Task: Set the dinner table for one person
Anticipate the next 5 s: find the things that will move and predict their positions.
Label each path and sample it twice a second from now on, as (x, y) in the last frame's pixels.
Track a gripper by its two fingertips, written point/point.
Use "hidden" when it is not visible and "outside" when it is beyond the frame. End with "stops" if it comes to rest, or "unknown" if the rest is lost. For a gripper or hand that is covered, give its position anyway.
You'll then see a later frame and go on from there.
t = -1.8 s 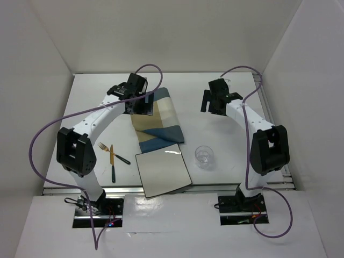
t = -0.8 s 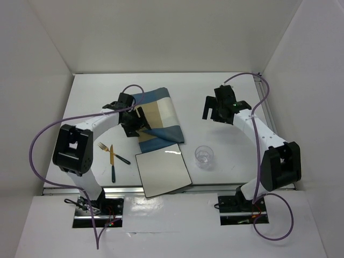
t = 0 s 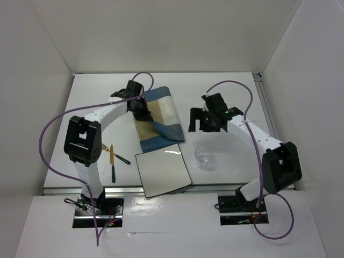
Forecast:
blue and tan striped placemat: (159, 119) (153, 114) (150, 109) (154, 92) (159, 89) (162, 110) (163, 116) (163, 116) (163, 114) (164, 112) (167, 94)
robot's left gripper: (152, 120)/(152, 120) (158, 98)/(158, 98) (158, 90)/(158, 90) (149, 65)/(149, 65) (141, 83)/(141, 83) (122, 99)/(133, 92) (119, 135)/(128, 129) (119, 152)/(127, 146) (124, 149)/(130, 145) (128, 142)/(128, 142) (130, 101)/(130, 101)
robot's right gripper: (189, 130)/(205, 130) (171, 133)/(185, 131) (168, 127)/(169, 127) (185, 66)/(185, 66) (186, 92)/(186, 92) (181, 125)/(197, 117) (202, 107)/(210, 109) (207, 120)/(216, 126) (209, 124)/(217, 131) (207, 124)/(212, 130) (208, 94)/(208, 94)

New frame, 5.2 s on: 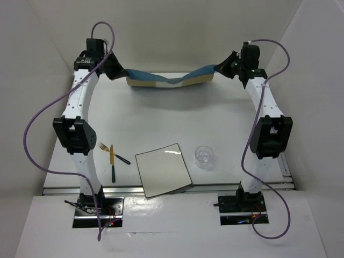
blue and tan striped placemat: (170, 78) (171, 112) (169, 115) stops
clear drinking glass: (204, 156) (204, 156) (204, 156) (204, 156) (204, 156) (204, 156) (204, 156) (201, 157) (202, 149) (199, 108) (197, 94)
robot's left gripper: (128, 75)/(128, 75) (129, 134)/(129, 134) (126, 135)/(126, 135) (123, 141)/(123, 141) (114, 147)/(127, 138) (109, 119)/(123, 112) (121, 131)/(133, 126) (124, 125)/(136, 121) (126, 119)/(139, 114) (115, 108)/(131, 103) (120, 124)/(135, 120)
robot's right gripper: (214, 69)/(214, 69) (213, 135)/(213, 135) (211, 136)/(211, 136) (210, 136)/(210, 136) (208, 131)/(219, 139) (208, 128)/(222, 133) (204, 152)/(218, 157) (207, 158)/(211, 160) (211, 151)/(212, 151) (208, 106)/(208, 106) (204, 93)/(204, 93)

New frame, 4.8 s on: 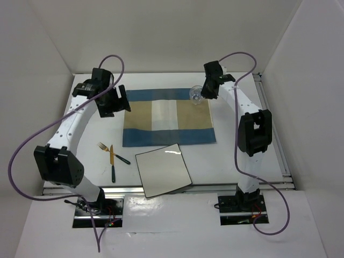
square white plate: (163, 170) (163, 170) (163, 170) (163, 170) (163, 170) (163, 170) (164, 170) (167, 171) (170, 171) (171, 171) (175, 169)
robot's left gripper: (114, 116)/(130, 110) (124, 135)/(139, 131) (129, 147)/(145, 144) (130, 149)/(146, 146) (130, 160)/(145, 157) (133, 159)/(146, 154) (138, 159)/(148, 156) (143, 158)/(150, 155) (146, 158)/(149, 157) (147, 157)/(150, 156) (153, 152)/(154, 152)
robot's right gripper: (205, 97)/(206, 97) (206, 93)/(206, 93) (205, 95)/(206, 95) (197, 87)/(211, 93) (205, 81)/(222, 87) (212, 96)/(229, 101) (212, 96)/(230, 100) (212, 91)/(230, 96) (211, 92)/(229, 97) stops

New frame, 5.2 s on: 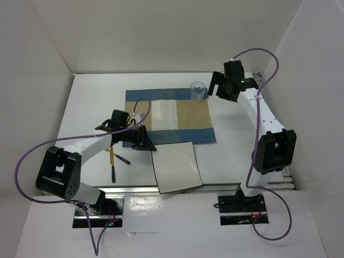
square white plate: (176, 167) (176, 152) (174, 132) (170, 121) (167, 114) (164, 113) (164, 114) (169, 109) (169, 111) (171, 112) (173, 112)
robot's left gripper: (155, 149)/(156, 149) (155, 134)/(155, 133) (148, 120)/(148, 120) (140, 110)/(141, 109) (142, 104)/(142, 103) (141, 103)/(142, 103) (144, 102)/(144, 101) (148, 97)/(148, 96) (149, 101)/(150, 101) (151, 99)/(151, 98) (153, 100)/(153, 100)
robot's right gripper: (211, 94)/(228, 98) (211, 95)/(228, 99) (212, 95)/(230, 99) (212, 95)/(230, 99) (214, 94)/(231, 99) (215, 95)/(233, 100) (216, 96)/(234, 101) (216, 97)/(234, 101) (217, 98)/(235, 103) (218, 99)/(236, 104) (219, 100)/(237, 105)

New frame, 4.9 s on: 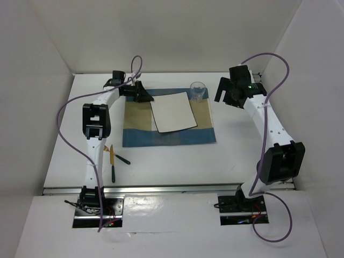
gold fork with dark handle: (114, 153) (114, 153) (114, 153) (114, 153) (114, 153) (114, 153) (114, 153) (114, 153) (115, 152) (117, 144) (123, 117)
robot's left gripper: (153, 100)/(153, 99) (150, 102)/(151, 100) (147, 104)/(151, 97) (150, 100)/(153, 92) (143, 100)/(150, 92) (124, 92)/(135, 86) (105, 148)/(112, 142) (112, 160)/(118, 154) (119, 159)/(125, 154) (118, 154)/(121, 152) (129, 122)/(132, 122)
robot's right gripper: (219, 100)/(237, 105) (219, 102)/(237, 107) (220, 103)/(238, 108) (222, 105)/(240, 111) (223, 105)/(241, 111) (223, 106)/(242, 112) (220, 107)/(238, 113) (215, 107)/(233, 112) stops

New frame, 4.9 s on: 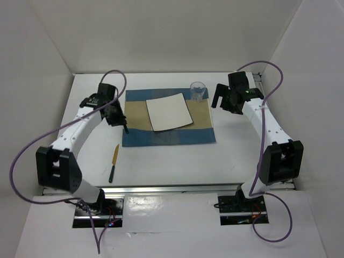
gold fork with dark handle: (120, 117) (136, 115) (137, 119) stops
gold knife with dark handle: (114, 163) (114, 163) (114, 163) (114, 163) (114, 163) (114, 163) (114, 163) (114, 163) (121, 165) (133, 168) (156, 159)
robot's left gripper: (123, 124)/(126, 123) (136, 121)/(138, 121) (136, 125)/(139, 125) (133, 117)/(144, 116) (114, 89)/(128, 85) (99, 95)/(113, 88) (98, 101)/(112, 95) (97, 103)/(111, 95) (98, 102)/(112, 95) (99, 101)/(113, 94) (102, 97)/(115, 90)
robot's right gripper: (214, 106)/(232, 111) (216, 106)/(233, 111) (219, 106)/(237, 111) (218, 106)/(237, 111) (155, 138)/(173, 135) (116, 172)/(131, 167) (105, 173)/(117, 170) (108, 173)/(118, 170) (121, 169)/(124, 168) (130, 180)/(132, 178) (154, 167)/(157, 166)

